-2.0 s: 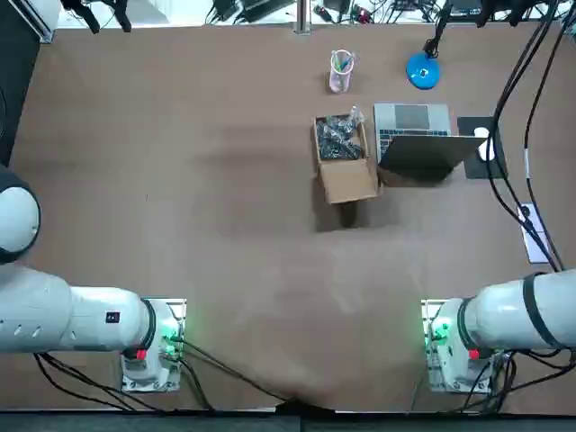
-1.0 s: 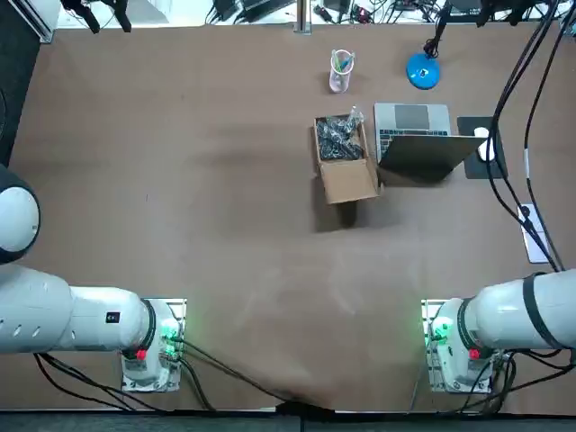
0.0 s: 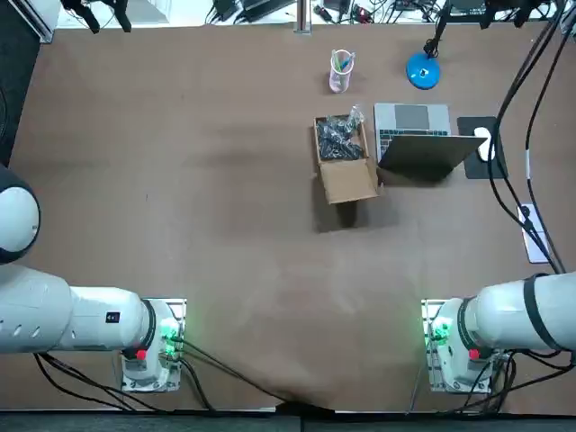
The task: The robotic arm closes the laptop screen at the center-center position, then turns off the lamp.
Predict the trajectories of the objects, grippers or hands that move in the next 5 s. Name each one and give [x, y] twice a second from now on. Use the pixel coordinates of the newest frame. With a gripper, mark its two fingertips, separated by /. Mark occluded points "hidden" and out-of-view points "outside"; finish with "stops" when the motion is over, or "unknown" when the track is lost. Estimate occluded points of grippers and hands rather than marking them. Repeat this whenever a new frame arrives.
right gripper: [483, 27]/[517, 26] [490, 54]/[526, 50] [484, 98]/[518, 96] [481, 126]/[506, 125] [479, 136]/[489, 136] [467, 144]/[475, 145] [455, 152]/[462, 153] [446, 156]/[451, 157] [440, 150]/[445, 151] [438, 141]/[443, 142] [434, 124]/[439, 125]

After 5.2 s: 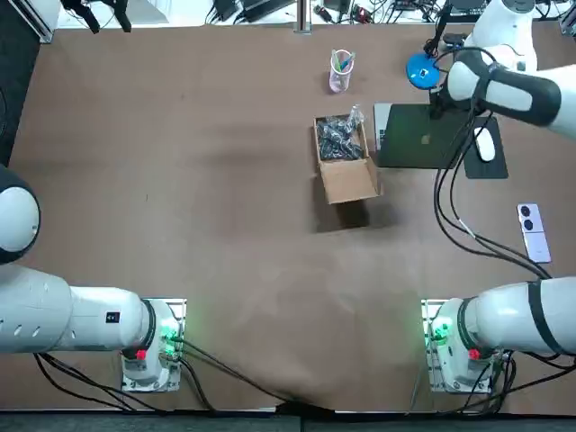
right gripper: [432, 117]/[437, 118] [426, 114]/[431, 115] [420, 111]/[424, 112] [415, 110]/[420, 111] [414, 104]/[419, 105] [416, 92]/[420, 93] [419, 83]/[424, 84] [421, 76]/[426, 77] stops

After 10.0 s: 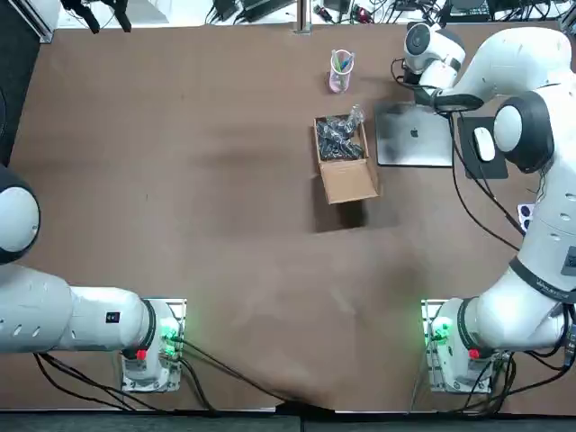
right gripper: [421, 77]/[426, 77] [421, 77]/[426, 77] [421, 76]/[426, 77] [422, 76]/[427, 77] [423, 75]/[428, 76] [423, 74]/[428, 75] [424, 74]/[428, 75] [424, 72]/[429, 73] [425, 69]/[429, 70] [423, 61]/[428, 62] [418, 58]/[422, 59]

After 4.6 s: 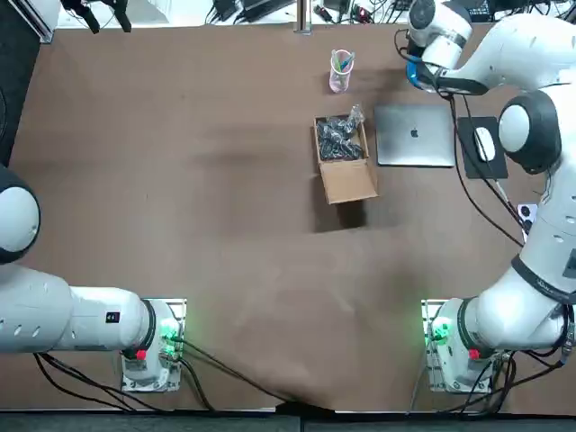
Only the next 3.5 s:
right gripper: [423, 59]/[428, 60] [417, 57]/[421, 58] [413, 53]/[418, 54] [415, 49]/[427, 52] [430, 44]/[451, 47] [451, 37]/[481, 40] [483, 36]/[517, 37] [488, 40]/[521, 41]

